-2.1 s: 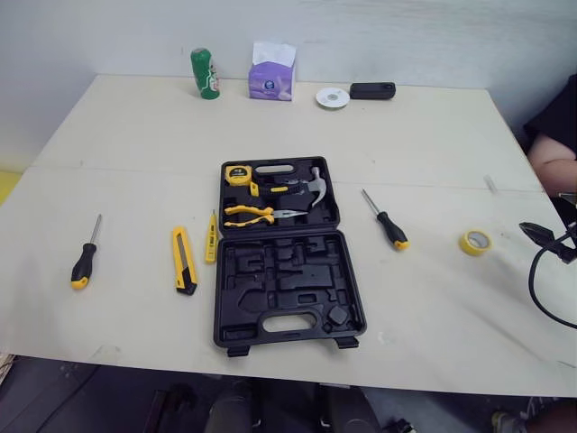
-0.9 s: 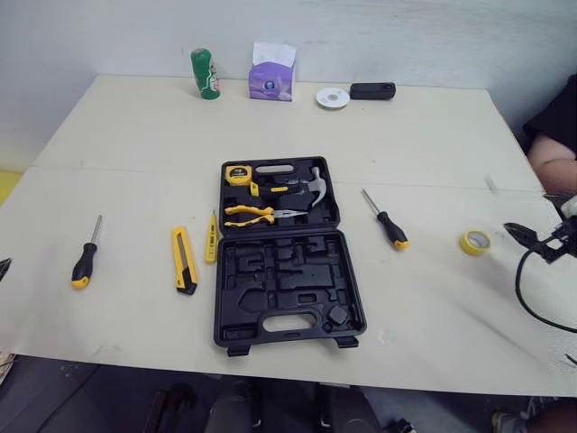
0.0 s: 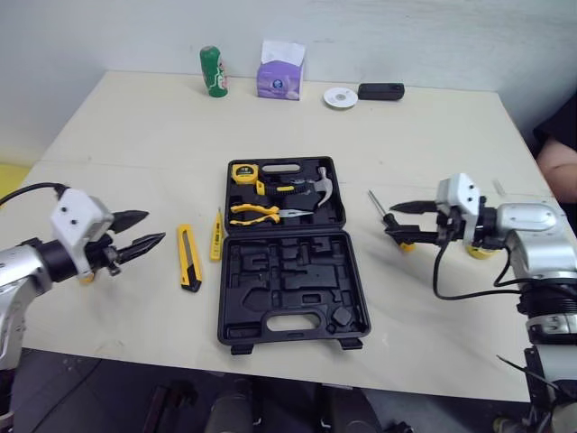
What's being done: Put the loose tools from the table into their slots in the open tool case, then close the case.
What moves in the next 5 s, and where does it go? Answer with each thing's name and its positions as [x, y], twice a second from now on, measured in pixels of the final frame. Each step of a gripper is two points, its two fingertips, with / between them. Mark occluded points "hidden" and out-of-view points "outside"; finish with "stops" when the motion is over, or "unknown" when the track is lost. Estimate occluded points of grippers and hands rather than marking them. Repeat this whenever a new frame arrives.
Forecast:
black tool case: [289, 253] [292, 253] [292, 253] [294, 252] [299, 251] [310, 266] [321, 286] [322, 290] [321, 290] [318, 290] [308, 288]
black and yellow screwdriver: [93, 253] [98, 250] [98, 250] [99, 249] [102, 245] [105, 243] [108, 241] [108, 241] [106, 242] [101, 245] [88, 254]
black and yellow screwdriver: [394, 226] [398, 226] [398, 226] [399, 227] [404, 228] [407, 230] [410, 232] [410, 233] [409, 232] [405, 229] [393, 224]
yellow voltage tester pen: [217, 235] [220, 235] [220, 235] [222, 234] [226, 233] [228, 232] [231, 232] [231, 232] [230, 233] [225, 235] [215, 237]
left gripper: [149, 213]/[166, 233] [206, 232]/[207, 235] [221, 232]/[222, 235] [231, 231]/[232, 234] [239, 229]/[239, 233] [251, 238]/[250, 241] [263, 249]/[263, 251] [263, 251]/[262, 253] [155, 224]/[167, 239] outside outside
right gripper: [389, 208]/[384, 231] [363, 224]/[362, 227] [357, 224]/[357, 228] [353, 226]/[353, 230] [353, 228]/[353, 231] [366, 244]/[366, 247] [382, 263]/[382, 267] [383, 267]/[383, 271] [482, 239]/[473, 260] [558, 259]/[554, 262] outside

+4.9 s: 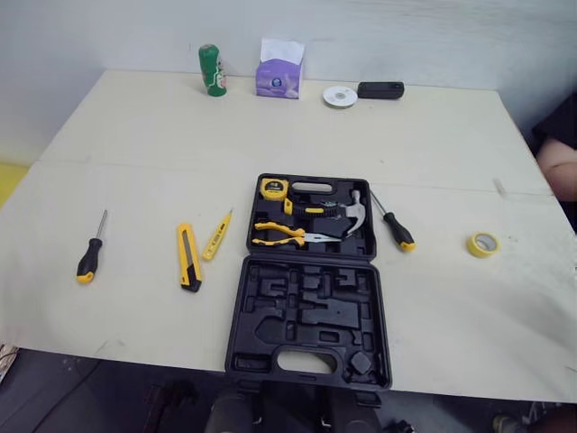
black and yellow screwdriver: [91, 252] [75, 262] [76, 261] [82, 255] [85, 253] [85, 252] [90, 237] [122, 194] [220, 229] [297, 259] [296, 262]
black and yellow screwdriver: [396, 226] [381, 220] [381, 220] [387, 223] [389, 224] [390, 224] [395, 226] stops
yellow voltage tester pen: [217, 236] [205, 240] [206, 239] [211, 237] [213, 236] [214, 236] [217, 235] [219, 234] [219, 234] [219, 234] hidden
left gripper: outside outside outside [22, 264]/[68, 262] [43, 262]/[89, 265] [67, 257]/[107, 262] [86, 247]/[101, 250] [115, 205]/[130, 212] [206, 233]/[210, 243] [278, 256]/[274, 268] [278, 257]/[274, 271]
right gripper: outside [543, 244]/[539, 245] [483, 171]/[449, 210] [411, 176]/[395, 230] [360, 197]/[358, 260] [342, 217]/[344, 281] [342, 219]/[342, 281] [354, 210]/[353, 270] [384, 213]/[377, 267] [408, 215]/[395, 265] [404, 219]/[391, 268]

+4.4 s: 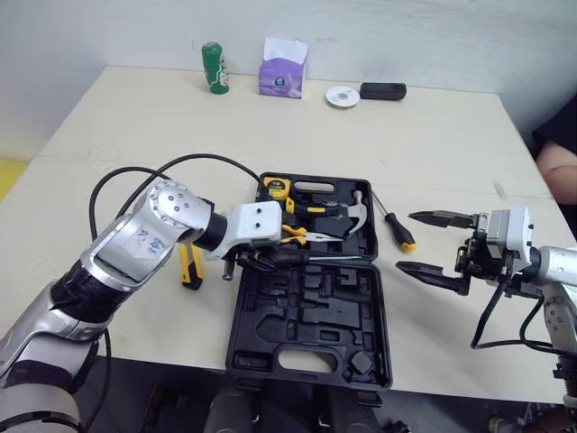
black and yellow screwdriver: [298, 258] [297, 262] [296, 265] [294, 268] [292, 266] [293, 265] [294, 266] [293, 271] [290, 273] [289, 273] [280, 273]
yellow voltage tester pen: [219, 234] hidden hidden hidden [225, 234] [225, 233] [226, 233] [227, 238] [226, 241] [222, 241] [211, 244]
left gripper: [278, 255]/[274, 268] [278, 257]/[274, 270] [278, 258]/[273, 272] [282, 255]/[278, 271] [305, 236]/[299, 255] [309, 253]/[307, 260] [309, 262]/[307, 265] [309, 267]/[308, 270] [291, 254]/[293, 263] [192, 203]/[204, 235] [32, 241]/[41, 261]
right gripper: [408, 215]/[396, 264] [405, 219]/[392, 267] [401, 222]/[388, 270] [398, 226]/[386, 273] [401, 229]/[390, 277] [404, 236]/[394, 282] [406, 244]/[396, 291] [405, 243]/[393, 288] [419, 235]/[400, 277] [481, 217]/[447, 254] outside

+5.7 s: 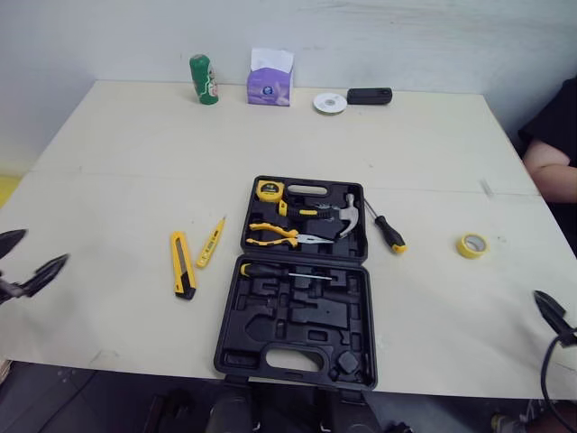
black and yellow screwdriver: [388, 229] [384, 226] [386, 226] [388, 226] [395, 224] [397, 218] [349, 221] [316, 288] stops
left gripper: [27, 230]/[69, 254] [173, 202]/[193, 244] [208, 210]/[225, 256] [242, 217]/[256, 267] [261, 224]/[273, 276] [250, 231]/[261, 283] [218, 249]/[228, 297] [207, 258]/[217, 307] [208, 263]/[217, 313] [209, 269]/[216, 319] [211, 268]/[218, 318]
right gripper: [575, 271]/[534, 290] [487, 223]/[449, 240] [454, 226]/[425, 239] [420, 228]/[402, 239] [405, 228]/[392, 237] [407, 220]/[394, 231] [362, 217]/[356, 237] [330, 280]/[328, 296] [330, 280]/[328, 296] [330, 280]/[328, 296] [328, 272]/[327, 298]

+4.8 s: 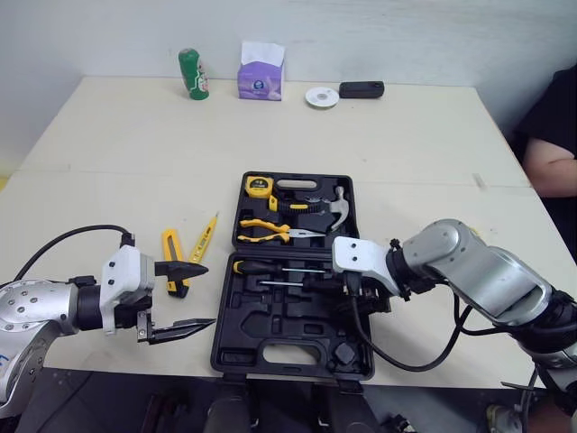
left gripper: [209, 270]/[216, 319] [213, 265]/[221, 315] [222, 263]/[230, 312] [222, 265]/[230, 315] [222, 270]/[230, 319] [219, 270]/[228, 319] [162, 234]/[183, 275] [15, 248]/[66, 265] [31, 239]/[82, 256] [46, 229]/[98, 246] [61, 220]/[114, 236]
right gripper: [331, 276]/[330, 305] [323, 265]/[322, 289] [304, 276]/[304, 281] [300, 283]/[300, 289] [298, 282]/[298, 288] [296, 283]/[296, 289] [359, 241]/[356, 266] [509, 218]/[478, 252] [490, 216]/[461, 250] [472, 213]/[444, 247] [453, 210]/[427, 245]

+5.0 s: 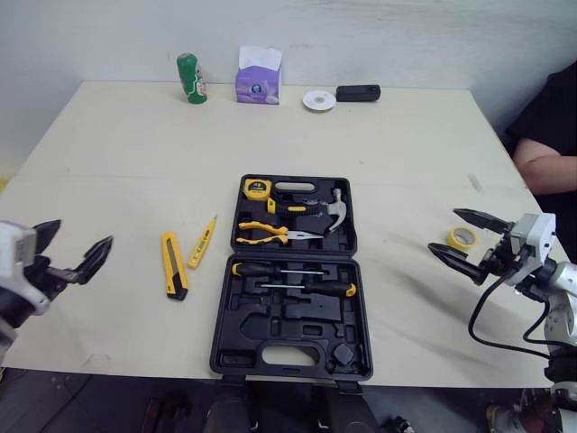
yellow voltage tester pen: [202, 244] [213, 240] [212, 240] [212, 240] [210, 239] [208, 238] [205, 180] [288, 248] [281, 284] [277, 298] [278, 296]
left gripper: [61, 220]/[114, 236] [159, 231]/[199, 229] [192, 239]/[226, 242] [203, 237]/[234, 241] [202, 240]/[223, 243] [200, 241]/[214, 244] [193, 187]/[208, 195] [270, 242]/[271, 262] [265, 276]/[265, 293] [261, 288]/[261, 304] [263, 286]/[262, 301]
right gripper: [453, 210]/[427, 245] [417, 197]/[398, 239] [401, 201]/[385, 246] [391, 200]/[378, 246] [390, 201]/[376, 247] [389, 205]/[374, 251] [396, 207]/[382, 254] [398, 229]/[390, 278] [387, 243]/[383, 293] [380, 250]/[377, 301] [377, 251]/[374, 301]

